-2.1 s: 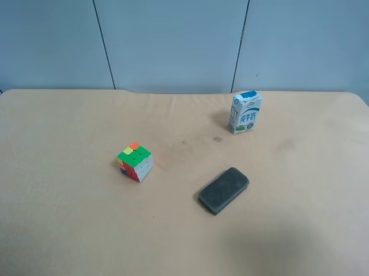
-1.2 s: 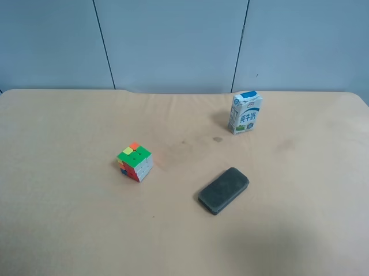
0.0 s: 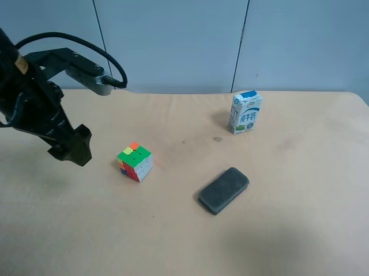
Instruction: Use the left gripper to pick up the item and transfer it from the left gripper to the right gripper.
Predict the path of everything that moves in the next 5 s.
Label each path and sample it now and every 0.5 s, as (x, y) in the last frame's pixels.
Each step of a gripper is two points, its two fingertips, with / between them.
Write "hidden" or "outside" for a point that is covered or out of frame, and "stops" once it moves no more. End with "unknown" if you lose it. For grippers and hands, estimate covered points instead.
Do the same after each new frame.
Rubik's cube: (135, 163) (135, 163) (135, 163) (135, 163) (135, 163) (136, 162) (140, 159) (127, 138) (145, 140) (203, 150) (240, 158)
left gripper: (84, 165)/(65, 145) (116, 157)/(90, 133) (134, 158)/(105, 132) (141, 165)/(111, 141) (147, 173)/(118, 149) (147, 171)/(125, 156) (150, 166)/(129, 151) (141, 145)/(118, 127) (157, 149)/(133, 129) (218, 160)/(194, 138) (260, 165)/(232, 141)

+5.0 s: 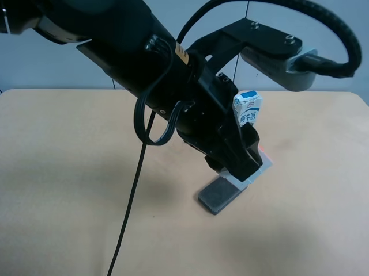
Rubik's cube: (240, 158) (245, 159) (249, 159) (248, 153) (243, 152) (238, 149) (236, 147) (236, 147) (237, 146) (238, 145) (240, 147)
left gripper: (260, 165)/(232, 141) (266, 170)/(236, 143) (271, 172)/(238, 144) (270, 168)/(237, 138) (264, 167)/(231, 138) (258, 165)/(225, 135) (256, 163)/(224, 133) (256, 163)/(224, 133) (257, 162)/(224, 132) (258, 160)/(225, 131) (261, 165)/(225, 125)
right gripper: outside outside outside outside outside (283, 85)/(320, 127) (246, 86)/(280, 132) (229, 104)/(266, 144) (222, 114)/(258, 148) (225, 117)/(256, 144) (229, 124)/(252, 141)

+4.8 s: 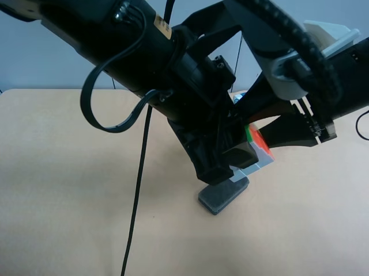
Rubik's cube: (239, 145) (241, 152) (242, 152) (242, 152) (242, 152) (241, 151) (241, 150) (246, 149) (285, 161) (326, 162) (308, 161)
left gripper: (258, 160)/(226, 131) (266, 175)/(222, 113) (197, 156)/(179, 80) (90, 150)/(61, 76) outside outside outside outside outside outside outside
right gripper: (228, 122)/(251, 140) (229, 128)/(255, 144) (229, 128)/(255, 144) (229, 128)/(255, 144) (229, 128)/(255, 144) (229, 128)/(255, 143) (228, 127)/(254, 142) (233, 128)/(259, 141) (269, 149)/(298, 151) (306, 155)/(338, 151) (292, 155)/(319, 153)

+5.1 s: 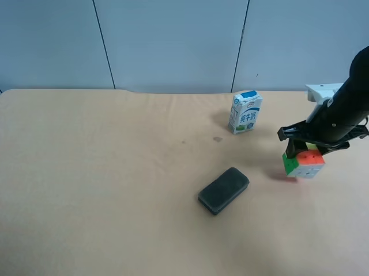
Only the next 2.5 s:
Rubik's cube: (303, 161) (292, 160) (289, 161) stops
right gripper: (289, 155)/(314, 153) (280, 153)/(305, 152) (311, 150)/(342, 145) (333, 148)/(368, 141) outside outside

